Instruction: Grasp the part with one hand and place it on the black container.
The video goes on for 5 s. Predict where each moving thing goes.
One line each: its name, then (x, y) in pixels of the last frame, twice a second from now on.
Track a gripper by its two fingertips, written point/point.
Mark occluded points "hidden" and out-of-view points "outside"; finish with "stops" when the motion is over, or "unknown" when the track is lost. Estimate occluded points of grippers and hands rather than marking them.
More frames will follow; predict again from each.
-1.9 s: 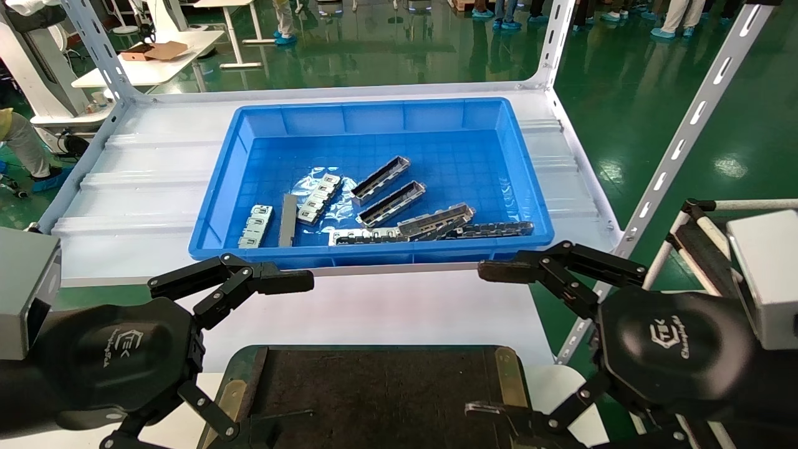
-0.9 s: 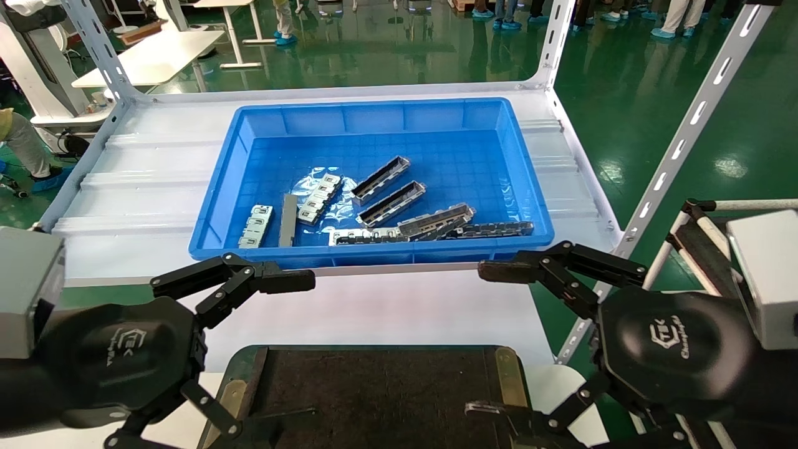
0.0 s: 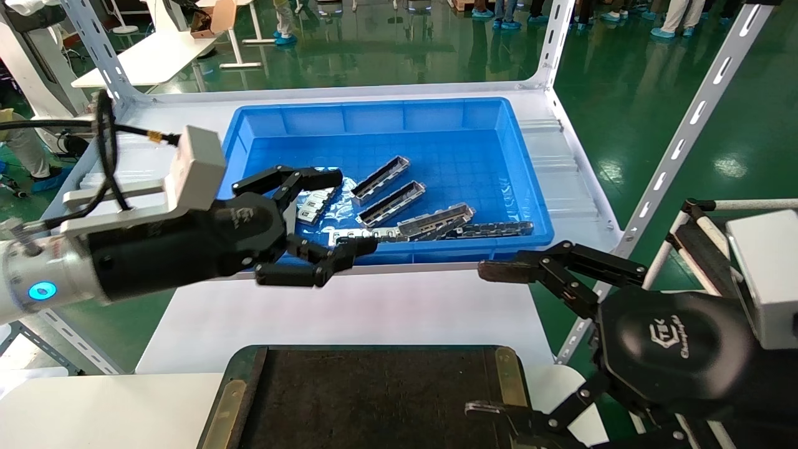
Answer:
long rectangular metal part: (380, 178) (380, 178) (380, 178) (380, 178) (380, 178) (380, 178) (388, 163) (398, 145) (424, 197) (454, 267) (451, 358)
robot's left gripper: (352, 232)/(327, 177) (381, 187)/(350, 152) (389, 178)/(355, 151) (377, 184)/(342, 160) (377, 187)/(344, 166) (373, 189)/(350, 175) (369, 184)/(359, 177) (382, 155)/(373, 149) (399, 161)/(391, 153) (421, 253)/(414, 241) (422, 381)/(415, 368)
robot's right gripper: (484, 392)/(490, 284) (484, 392)/(490, 284) (484, 392)/(490, 284) (484, 392)/(490, 284) (480, 385)/(486, 288) (470, 364)/(474, 302) (465, 341)/(467, 320) (465, 333)/(466, 328) stops

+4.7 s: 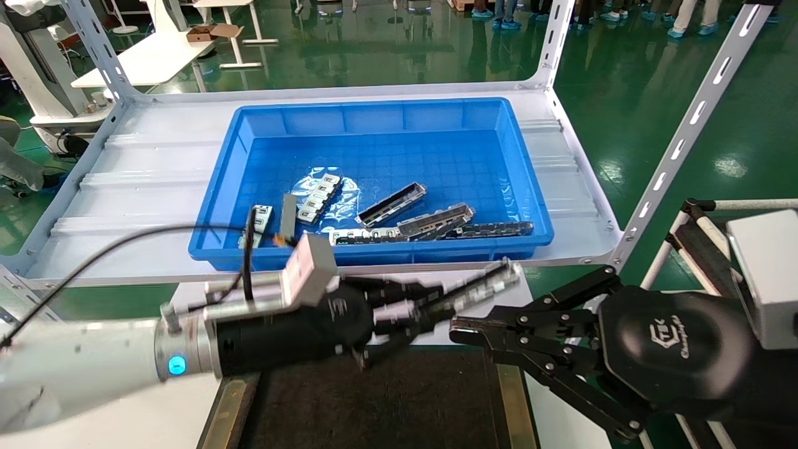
long rectangular metal part: (466, 296) (441, 399) (419, 385) (407, 378) (404, 382) (401, 386) (403, 389) stops
robot's left gripper: (424, 308)/(418, 295) (419, 405)/(411, 394) (410, 400)/(400, 396) (402, 394)/(392, 393) (399, 399)/(389, 399) (398, 404)/(388, 405) (397, 406)/(387, 407) (404, 402)/(386, 403) (419, 383)/(386, 379) (430, 394)/(391, 373) (423, 405)/(388, 367)
robot's right gripper: (465, 333)/(466, 328) (465, 333)/(466, 328) (465, 333)/(466, 328) (465, 333)/(466, 328) (465, 333)/(466, 328) (465, 333)/(466, 328) (465, 334)/(466, 327) (466, 346)/(468, 316) (472, 371)/(478, 297) (482, 388)/(487, 286) (484, 392)/(490, 284)

